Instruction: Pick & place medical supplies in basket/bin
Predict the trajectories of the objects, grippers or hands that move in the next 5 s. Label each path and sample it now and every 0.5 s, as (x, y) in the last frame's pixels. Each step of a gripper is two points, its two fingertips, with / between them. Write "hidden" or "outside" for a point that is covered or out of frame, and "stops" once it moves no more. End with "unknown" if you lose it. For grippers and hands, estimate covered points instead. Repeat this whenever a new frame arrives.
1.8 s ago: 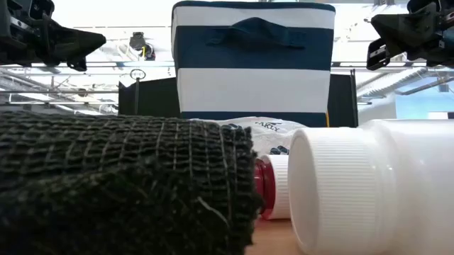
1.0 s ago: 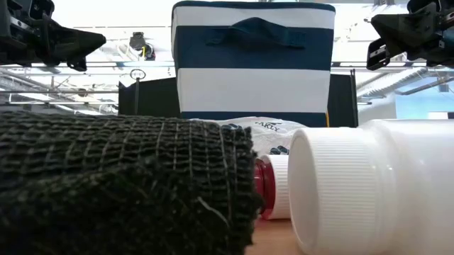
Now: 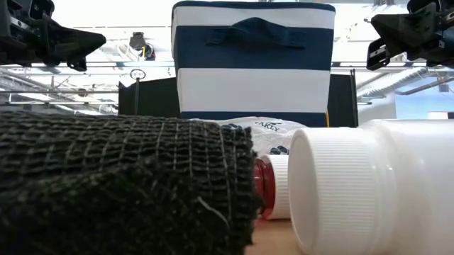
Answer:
red bottle with white cap: (227, 186) (227, 186) (227, 186) (227, 186) (227, 186) (227, 186) (227, 186) (227, 186) (227, 186) (227, 186) (241, 178)
robot's left gripper: (105, 39)/(104, 38) (105, 39)/(103, 38) (105, 39)/(103, 38) (105, 39)/(104, 38) (104, 30)/(103, 29) (103, 21)/(101, 19) outside (165, 5)/(163, 3) (157, 66)/(153, 61) (167, 117)/(129, 98) (156, 174)/(117, 180)

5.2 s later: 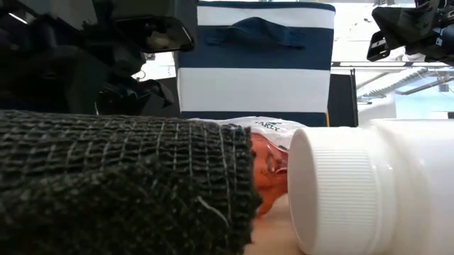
red bottle with white cap: (247, 175) (237, 181) (233, 179) stops
robot's left gripper: (154, 172)/(128, 176) (160, 116)/(150, 112) outside outside outside outside outside (236, 53)/(238, 50) (247, 104)/(249, 102) (242, 118)/(244, 117) (238, 136)/(240, 135)
robot's right gripper: (373, 18)/(373, 18) (373, 18)/(373, 18) (373, 17)/(373, 17) (373, 17)/(373, 17) (373, 18)/(373, 18) (367, 22)/(367, 22) (359, 31)/(359, 31) (359, 30)/(359, 30) (360, 26)/(360, 26) stops

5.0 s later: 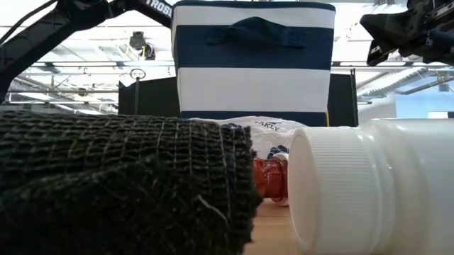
robot's left gripper: (238, 136)/(240, 135) (231, 157)/(233, 157) (231, 157)/(232, 158) (231, 144)/(236, 144) (226, 76)/(234, 73) (192, 10)/(193, 3) outside (135, 39)/(135, 39) (131, 66)/(131, 66) stops
robot's right gripper: (361, 23)/(361, 23) (361, 21)/(361, 21) (361, 21)/(361, 21) (361, 21)/(361, 21) (361, 20)/(361, 20) (361, 20)/(361, 20) (361, 21)/(361, 21) (359, 30)/(359, 30) (359, 32)/(359, 32) outside outside

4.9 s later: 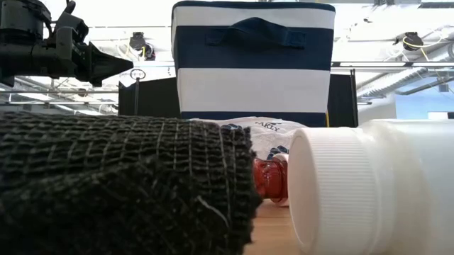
robot's right gripper: outside outside outside outside/(402, 81) outside/(422, 148) outside/(401, 112) outside outside outside outside outside

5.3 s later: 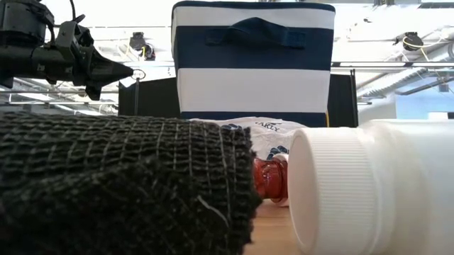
robot's left gripper: (133, 71)/(133, 70) (132, 80)/(132, 79) stops
robot's right gripper: outside (255, 75)/(247, 76) (264, 130)/(256, 133) (276, 165)/(268, 169) (276, 158)/(267, 163) (273, 123)/(261, 126) (277, 77)/(269, 81) (302, 14)/(296, 20) outside outside outside

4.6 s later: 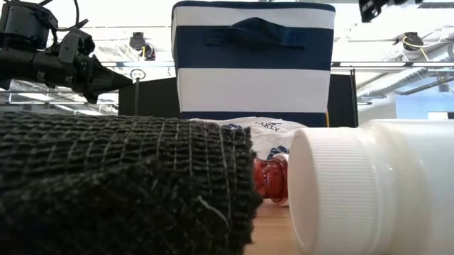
white patterned diaper: (247, 150) (247, 150) (247, 150) (247, 150) (247, 150) (247, 150) (247, 150) (250, 151) (257, 151) (239, 78) hidden
robot's left gripper: (133, 81)/(133, 81) (133, 81)/(133, 81) (133, 83)/(133, 82) (134, 31)/(133, 30) outside outside (231, 73)/(230, 57) (227, 129)/(227, 137) (227, 139)/(227, 144) (227, 66)/(227, 65) outside
robot's right gripper: outside outside (352, 24)/(352, 24) (352, 23)/(352, 23) (351, 30)/(351, 30) (350, 31)/(350, 31) (350, 35)/(350, 35) (349, 41)/(349, 41) (349, 42)/(349, 42) stops

